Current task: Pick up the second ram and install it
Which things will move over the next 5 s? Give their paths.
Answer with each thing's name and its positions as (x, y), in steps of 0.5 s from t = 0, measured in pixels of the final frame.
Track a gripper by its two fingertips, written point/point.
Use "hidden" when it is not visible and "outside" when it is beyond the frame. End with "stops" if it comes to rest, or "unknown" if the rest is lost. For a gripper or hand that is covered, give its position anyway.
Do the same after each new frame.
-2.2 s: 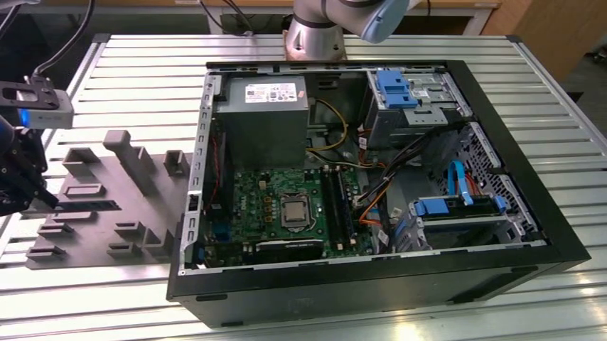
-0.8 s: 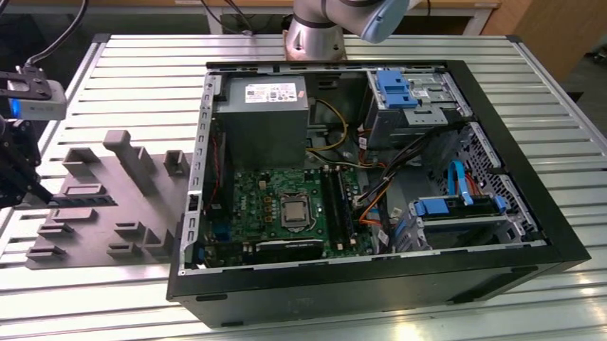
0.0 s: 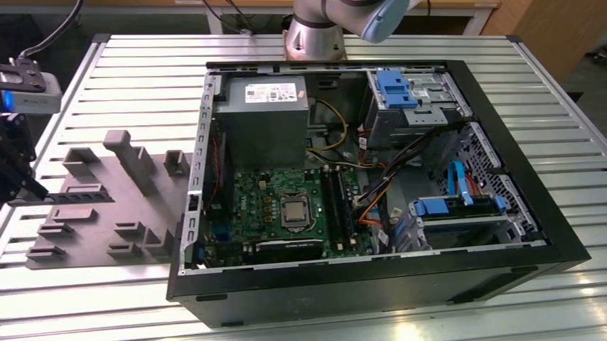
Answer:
RAM stick: (61, 199) (58, 197) (55, 194) (53, 193) (50, 191) (47, 188) (44, 185) (41, 182) (37, 179) (35, 177) (32, 174)
gripper: (42, 199)/(42, 200) (39, 197)/(39, 198) (37, 195)/(36, 196) (34, 193)/(34, 194) (32, 191)/(31, 192) (28, 188)/(27, 189) (23, 184)/(23, 185) (20, 182)/(20, 183) (17, 179)/(17, 180) (14, 176)/(13, 177) (11, 173)/(10, 174)

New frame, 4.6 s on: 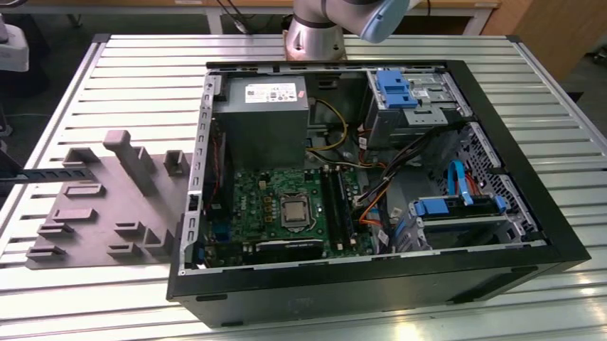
RAM stick: (34, 176) (32, 173) (29, 170) (25, 167) (20, 159) (16, 156) (13, 152) (8, 148) (5, 145) (2, 141) (1, 137)
gripper: (13, 175)/(13, 176) (10, 173)/(10, 174) (7, 169)/(6, 170) (4, 166)/(4, 167) outside outside outside outside outside outside outside

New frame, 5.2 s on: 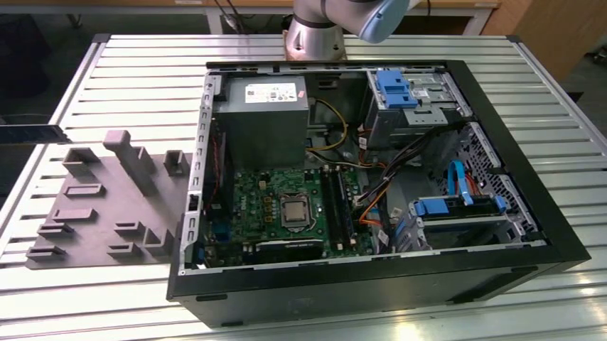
RAM stick: (0, 135) (0, 131) (0, 127) (0, 124) stops

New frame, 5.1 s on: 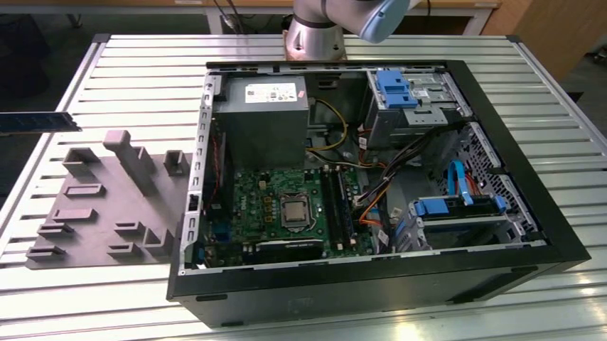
RAM stick: (5, 123) (8, 122) (11, 122) (14, 122) (18, 122) (23, 122) (27, 122) (31, 122) (35, 122) (38, 122) (41, 121)
gripper: outside outside outside outside outside (2, 122)/(1, 123) (6, 122)/(5, 123) (10, 121)/(9, 122) (14, 121)/(13, 122) (18, 121)/(17, 122) (21, 121)/(21, 122)

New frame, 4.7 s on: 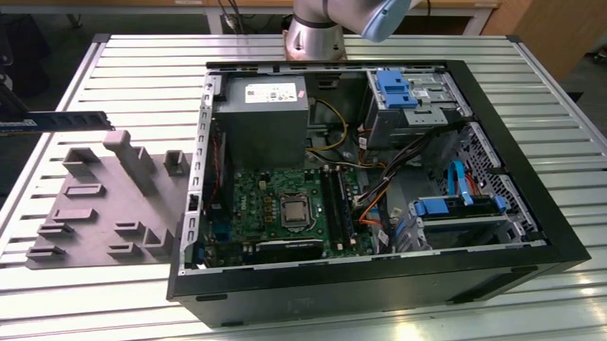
RAM stick: (39, 121) (42, 121) (47, 121) (51, 121) (54, 121) (57, 121) (60, 121) (64, 121) (74, 120) (87, 120) (91, 120)
gripper: (19, 121)/(19, 122) (23, 121)/(23, 122) (28, 121)/(28, 122) (32, 121)/(31, 122) (35, 121)/(35, 122) (39, 120)/(38, 121) (43, 120)/(42, 121) (46, 120)/(46, 121) (50, 120)/(49, 121) (70, 119)/(69, 120) (74, 119)/(74, 120)

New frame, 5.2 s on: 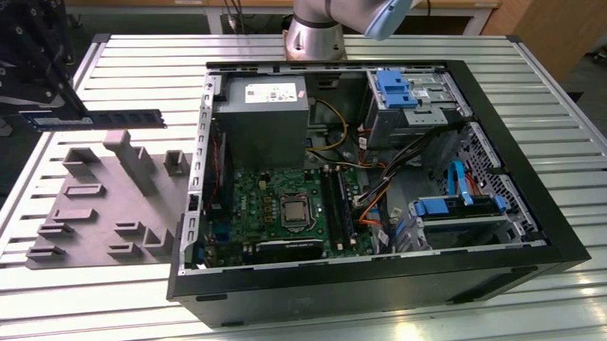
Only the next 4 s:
RAM stick: (93, 119) (101, 119) (108, 119) (116, 119) (124, 119) (132, 119) (139, 119) (148, 119) (154, 119)
gripper: (76, 119)/(76, 120) (81, 119)/(80, 120) (91, 119)/(90, 120) (98, 119)/(97, 120) (105, 118)/(105, 119) (113, 118)/(112, 119) (122, 118)/(122, 119) (132, 118)/(132, 119) (139, 118)/(139, 120)

